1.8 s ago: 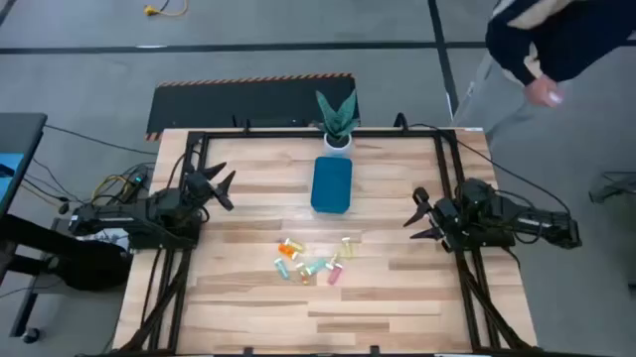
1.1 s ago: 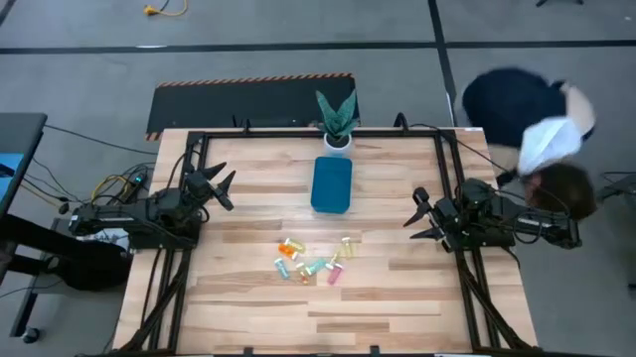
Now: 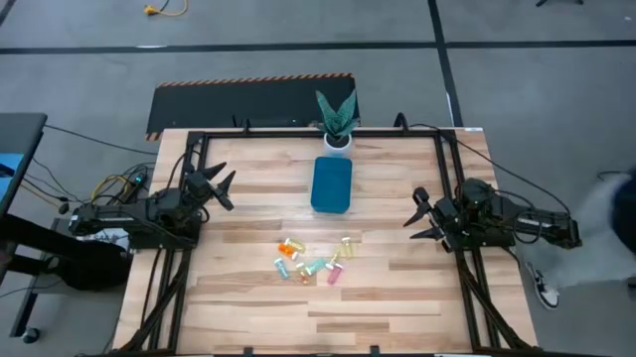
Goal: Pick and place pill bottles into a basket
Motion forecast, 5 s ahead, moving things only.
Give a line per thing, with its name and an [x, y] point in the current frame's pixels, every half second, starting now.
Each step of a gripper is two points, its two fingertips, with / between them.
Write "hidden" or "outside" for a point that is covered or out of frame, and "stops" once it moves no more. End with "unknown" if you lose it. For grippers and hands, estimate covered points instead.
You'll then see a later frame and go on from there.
robot's right gripper: [409, 237]/[403, 227] [409, 237]/[403, 227] [406, 231]/[401, 221] [402, 209]/[400, 198] [421, 175]/[420, 166] [391, 192]/[392, 181] [376, 222]/[378, 208] [372, 239]/[373, 224] [370, 247]/[372, 232] [367, 250]/[369, 235] [365, 252]/[367, 237]

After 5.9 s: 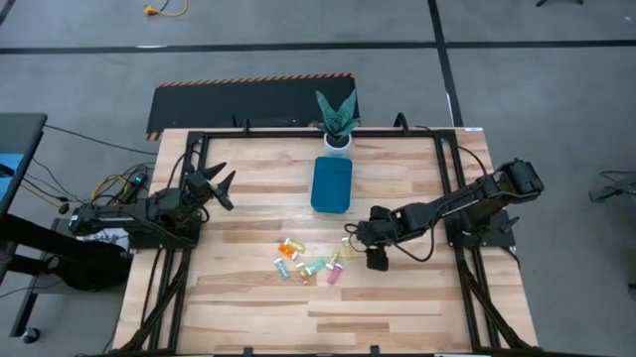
robot's right gripper: [364, 252]/[365, 236] [357, 252]/[357, 236] [352, 253]/[351, 237] [350, 250]/[350, 227] [353, 258]/[350, 233] [351, 259]/[347, 233] [352, 262]/[347, 237] stops

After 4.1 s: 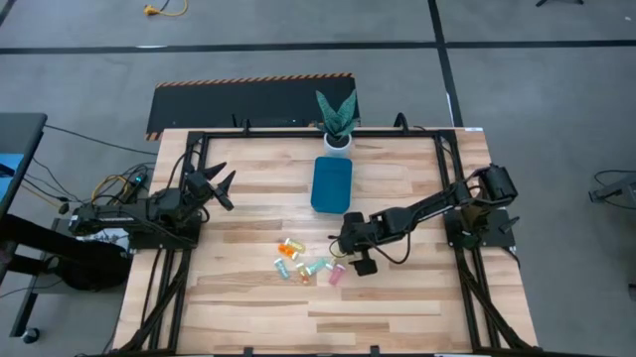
robot's right gripper: [349, 263]/[343, 238] [349, 260]/[344, 241] [349, 260]/[345, 241] [344, 247]/[340, 227] [332, 217]/[331, 197] [334, 195]/[334, 176] [340, 202]/[339, 184] stops

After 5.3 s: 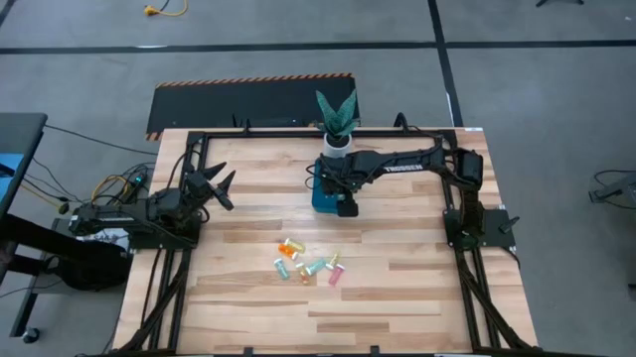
robot's left gripper: [227, 164]/[235, 171] [227, 164]/[235, 171] [227, 164]/[235, 171] [227, 164]/[235, 171] [227, 164]/[235, 171] [227, 164]/[235, 171] [232, 172]/[240, 180] [241, 197]/[244, 209] [241, 210]/[242, 222] stops

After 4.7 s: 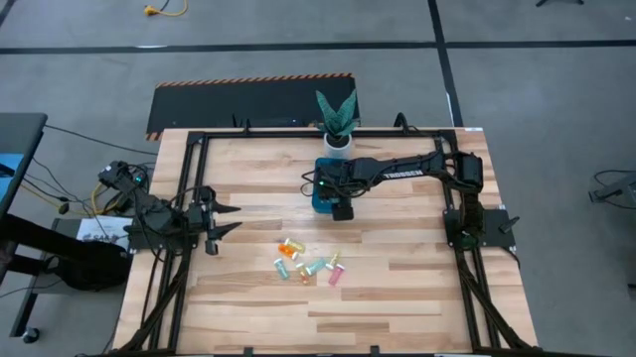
robot's right gripper: [333, 204]/[332, 185] [336, 205]/[335, 188] [335, 208]/[334, 190] [334, 210]/[333, 189] [337, 210]/[337, 190] [336, 239]/[339, 218] [324, 251]/[335, 229] [317, 278]/[330, 255] [315, 299]/[331, 280] [315, 297]/[334, 280] [328, 284]/[344, 262]

